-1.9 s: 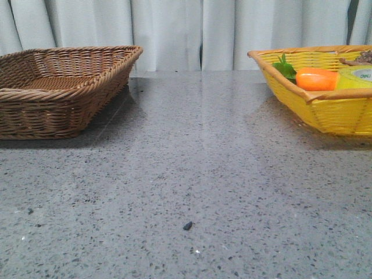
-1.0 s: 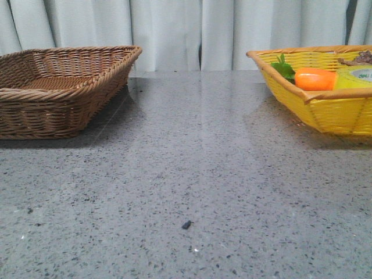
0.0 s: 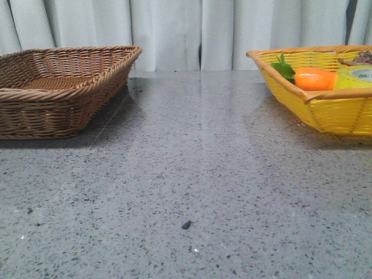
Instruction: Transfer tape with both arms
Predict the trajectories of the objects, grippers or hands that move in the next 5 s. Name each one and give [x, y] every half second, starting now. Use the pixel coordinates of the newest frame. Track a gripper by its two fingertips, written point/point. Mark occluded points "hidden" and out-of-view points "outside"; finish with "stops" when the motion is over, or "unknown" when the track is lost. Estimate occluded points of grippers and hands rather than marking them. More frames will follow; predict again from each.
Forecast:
yellow tape roll: [370, 88] [370, 88] [370, 88] [370, 88] [370, 88] [368, 72] [360, 1] hidden hidden [194, 98] [194, 98]

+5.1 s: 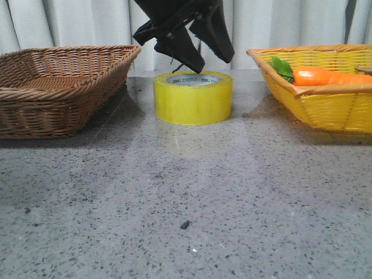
yellow tape roll: [194, 98] [194, 98] [192, 98] [205, 28] hidden [38, 83] stops
left gripper: [200, 71]/[229, 62] [184, 79]/[226, 70] [216, 103]/[234, 102] [227, 20]/[241, 16] outside [30, 3]/[66, 1] outside outside outside outside outside

